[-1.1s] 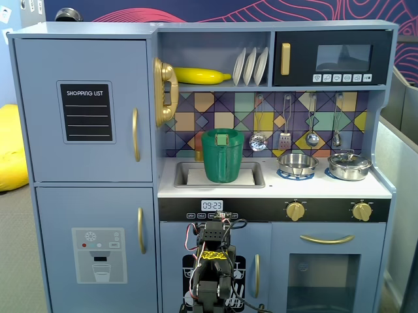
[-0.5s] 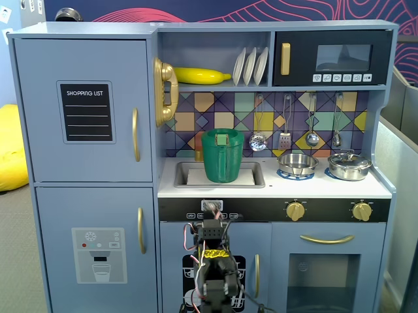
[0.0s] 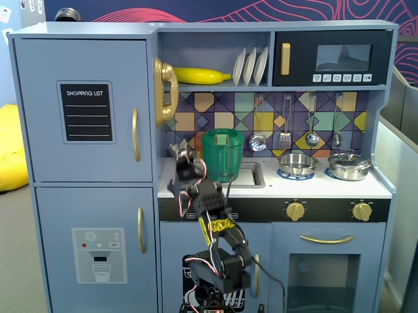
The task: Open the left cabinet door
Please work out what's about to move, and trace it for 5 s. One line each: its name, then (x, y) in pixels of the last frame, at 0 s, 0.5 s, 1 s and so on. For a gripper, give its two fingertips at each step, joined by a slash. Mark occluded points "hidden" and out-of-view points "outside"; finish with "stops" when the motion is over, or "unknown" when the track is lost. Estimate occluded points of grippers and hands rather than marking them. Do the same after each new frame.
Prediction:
blue cabinet door with shopping list: (87, 112) (87, 112) (86, 113) (85, 114) (80, 117) (75, 120) (69, 122) (63, 124) (57, 126) stops
gripper: (179, 181)/(176, 183) (158, 149)/(146, 152) (147, 137)/(134, 141) (122, 140)/(110, 144) (123, 144)/(112, 150) (178, 143)/(174, 144) (145, 149)/(145, 149) (109, 163)/(109, 163) (104, 169)/(104, 170) (214, 222)/(214, 222) (225, 275)/(224, 275)

